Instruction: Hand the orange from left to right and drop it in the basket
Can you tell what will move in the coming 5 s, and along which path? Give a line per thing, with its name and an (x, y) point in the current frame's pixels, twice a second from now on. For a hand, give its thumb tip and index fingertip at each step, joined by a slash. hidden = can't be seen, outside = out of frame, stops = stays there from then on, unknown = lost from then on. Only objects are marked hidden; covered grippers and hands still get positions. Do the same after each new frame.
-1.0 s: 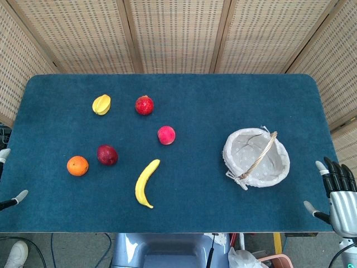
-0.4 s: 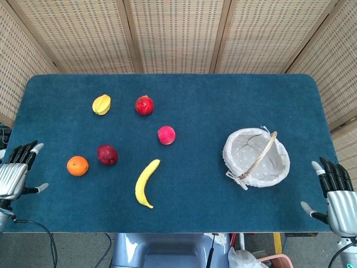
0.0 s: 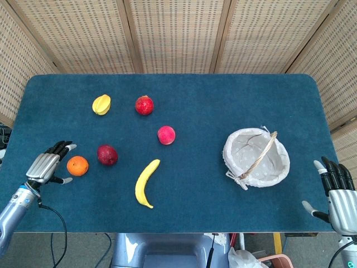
orange: (78, 166) (76, 166) (104, 152) (167, 171) (173, 175) stops
left robot hand: (71, 179)/(76, 146) (77, 176)/(80, 155) (102, 165)/(109, 142) (161, 180)/(176, 162) (162, 183)/(185, 158) (111, 152)/(116, 112) (41, 168)/(24, 126) (30, 170)/(10, 128) (31, 170)/(12, 128) (33, 170)/(16, 128) (34, 171)/(17, 129)
right robot hand: (303, 202)/(315, 161) (305, 200)/(317, 160) (306, 199)/(320, 159) (313, 197)/(328, 157) (314, 197)/(330, 156) (311, 198)/(325, 158) (300, 186)/(310, 146) (248, 164)/(240, 122) (189, 175)/(163, 145) (180, 186)/(156, 162) (179, 184)/(161, 164)

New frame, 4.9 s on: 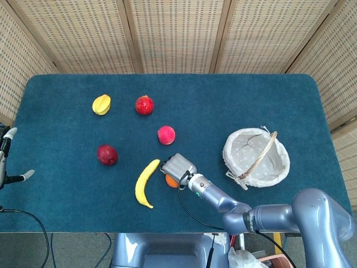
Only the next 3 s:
orange: (175, 178) (172, 157) (239, 151) (273, 152) (279, 156) (269, 163) (256, 166)
right robot hand: (180, 188)/(161, 169) (175, 170)/(161, 146) (239, 165)/(232, 139) (271, 167)/(268, 140) (276, 170)/(275, 144) (276, 172)/(274, 138) (283, 180)/(281, 139)

